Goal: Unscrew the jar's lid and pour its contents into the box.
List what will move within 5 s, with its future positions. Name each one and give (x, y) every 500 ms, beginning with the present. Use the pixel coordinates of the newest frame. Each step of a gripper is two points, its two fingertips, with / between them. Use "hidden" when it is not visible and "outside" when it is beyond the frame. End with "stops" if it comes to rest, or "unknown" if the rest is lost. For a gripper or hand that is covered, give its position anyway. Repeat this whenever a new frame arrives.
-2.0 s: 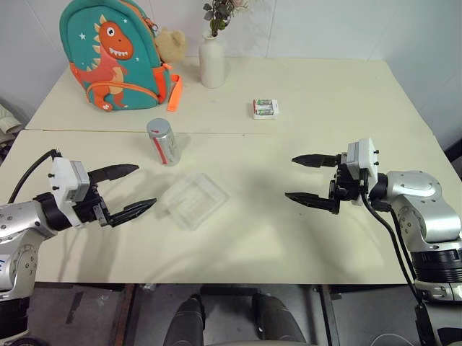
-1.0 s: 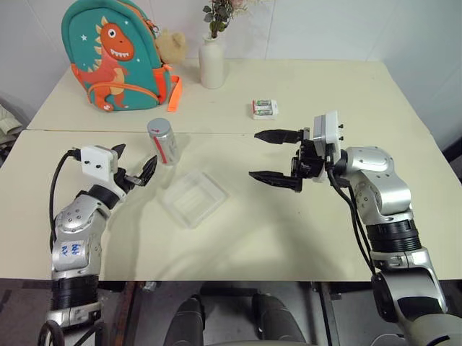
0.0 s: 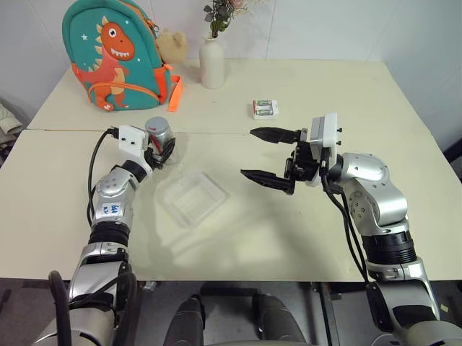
silver jar with red stripe: (162, 143) (156, 143) (204, 171) (210, 172) (216, 181) (224, 192) (210, 184) (211, 180) (210, 179) stops
gray lid with red arrow: (157, 126) (150, 128) (201, 152) (209, 153) (215, 163) (222, 176) (208, 167) (209, 162) (208, 162) stops
left gripper: (152, 131)/(175, 138) (149, 130)/(170, 140) (199, 154)/(212, 176) (206, 155)/(220, 177) (215, 164)/(227, 189) (225, 176)/(234, 202) (213, 168)/(223, 191) (213, 162)/(225, 186) (212, 161)/(224, 185) stops
right gripper: (250, 132)/(240, 171) (247, 132)/(236, 169) (206, 135)/(192, 172) (199, 134)/(188, 164) (202, 145)/(202, 178) (204, 157)/(217, 200) (204, 142)/(211, 187) (190, 132)/(190, 175) (197, 130)/(198, 173) (212, 130)/(216, 172) (194, 132)/(193, 173)

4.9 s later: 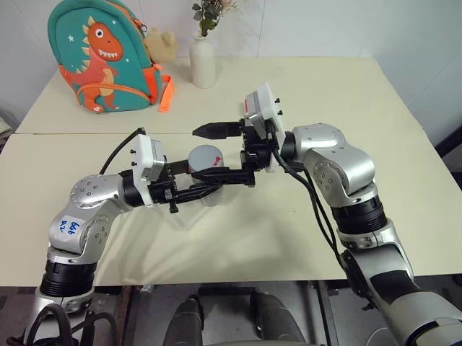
gray lid with red arrow: (206, 161) (203, 157) (202, 157) (203, 157) (204, 157) (204, 158) (205, 160) (206, 161) (206, 161) (201, 133) (269, 123)
right gripper: (192, 133)/(191, 174) (201, 128)/(201, 169) (222, 120)/(218, 157) (205, 125)/(201, 163) (189, 129)/(184, 169) (209, 130)/(207, 169) (218, 135)/(221, 173) (206, 138)/(209, 178) (196, 141)/(200, 181) (189, 120)/(191, 144) (267, 112)/(256, 127)

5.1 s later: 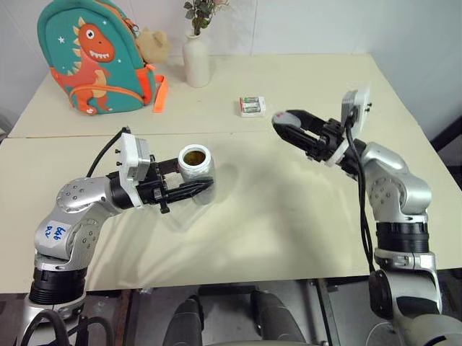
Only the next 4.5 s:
silver jar with red stripe: (198, 174) (191, 170) (178, 167) (152, 160) (140, 156) (150, 150) (145, 147) (99, 137) (81, 153) (81, 162)
gray lid with red arrow: (287, 122) (297, 182) (292, 187) stops
small brown capsule: hidden hidden hidden hidden hidden hidden (180, 192) (172, 198) stops
left gripper: (201, 159)/(214, 181) (193, 155)/(206, 176) (178, 152)/(194, 173) (151, 144)/(168, 163) (149, 136)/(163, 160) (157, 147)/(172, 153) (149, 149)/(165, 150) (95, 125)/(116, 142) (71, 142)/(92, 147) (65, 164)/(96, 163)
right gripper: (287, 111)/(273, 125) (298, 173)/(284, 184) (298, 152)/(282, 176) (265, 126)/(265, 170) (257, 136)/(255, 173) (252, 136)/(246, 169) (249, 136)/(241, 166) (248, 139)/(240, 170) (247, 143)/(240, 174) (244, 141)/(238, 173)

